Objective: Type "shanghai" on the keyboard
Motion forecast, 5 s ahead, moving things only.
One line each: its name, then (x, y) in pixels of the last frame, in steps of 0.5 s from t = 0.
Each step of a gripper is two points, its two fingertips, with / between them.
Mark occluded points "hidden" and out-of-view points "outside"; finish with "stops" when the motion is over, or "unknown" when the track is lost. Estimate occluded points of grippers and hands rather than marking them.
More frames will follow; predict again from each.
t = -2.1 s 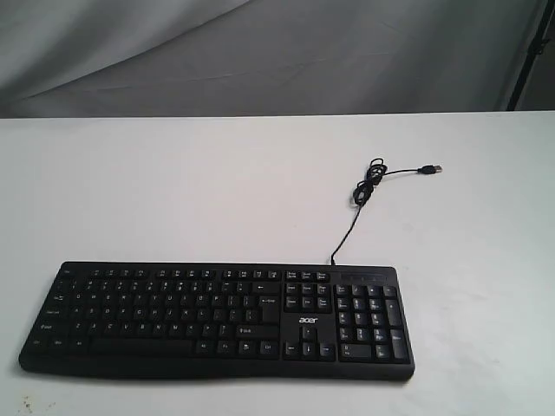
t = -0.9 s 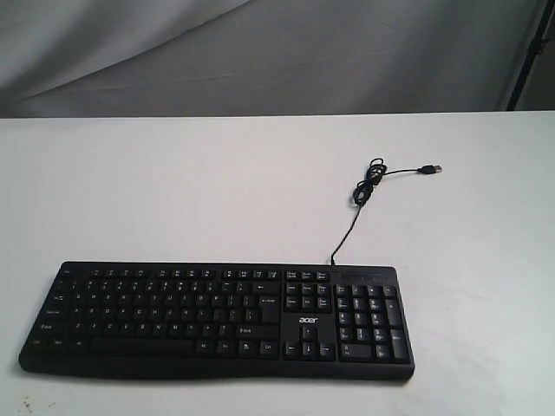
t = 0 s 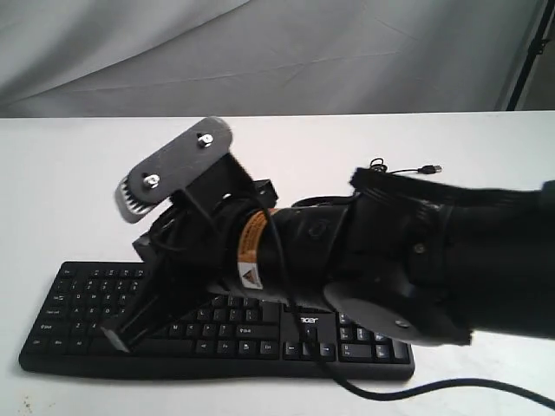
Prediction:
robot's right gripper: (138, 247)/(138, 247) (91, 250)/(91, 250) (79, 289)/(79, 289) (71, 299)/(71, 299) (82, 306)/(82, 306) (83, 308)/(83, 308) (85, 304)/(85, 304) (147, 294)/(147, 294) (143, 305)/(143, 305) (147, 313)/(147, 313) (148, 313)/(148, 313)

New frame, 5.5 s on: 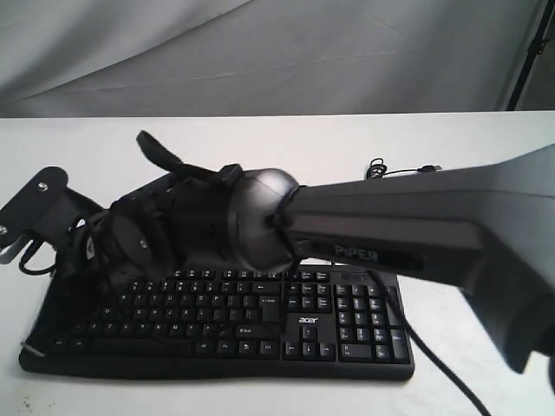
robot's right gripper: (71, 286)/(71, 286) (69, 302)/(69, 302) (59, 314)/(59, 314) (59, 312)/(59, 312) (59, 308)/(59, 308) (62, 304)/(62, 304) (128, 293)/(128, 293) (149, 323)/(149, 323) (151, 326)/(151, 326) (131, 307)/(131, 307) (126, 309)/(126, 309)

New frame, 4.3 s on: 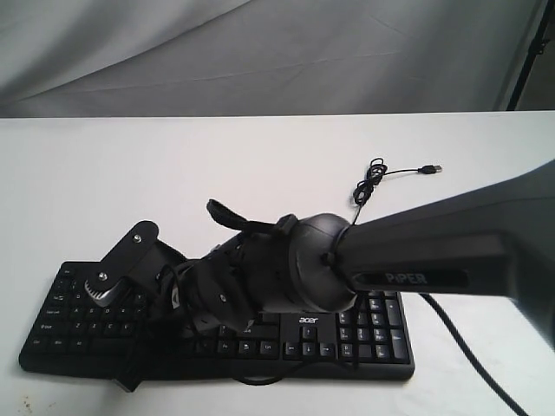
robot's right gripper: (151, 326)/(151, 326) (123, 304)/(123, 304) (126, 309)/(126, 309) (130, 315)/(130, 315) (131, 305)/(131, 305) (147, 304)/(147, 304) (148, 310)/(148, 310) (149, 311)/(149, 311) (146, 307)/(146, 307) (56, 303)/(56, 303) (61, 307)/(61, 307)

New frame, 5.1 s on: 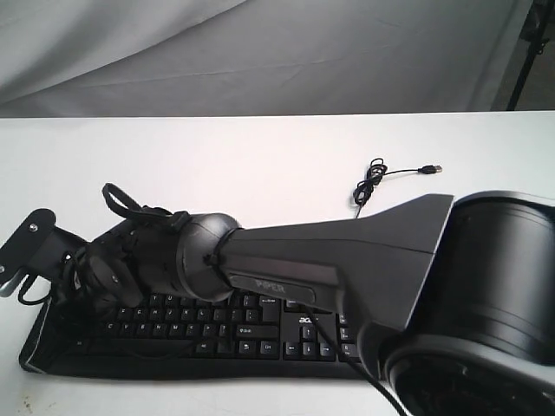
robot's right gripper: (63, 308)/(63, 308) (62, 306)/(62, 306) (64, 284)/(64, 284) (178, 287)/(178, 287) (183, 295)/(183, 295) (208, 269)/(208, 269) (301, 291)/(301, 291) (342, 279)/(342, 279) (437, 239)/(437, 239) outside outside

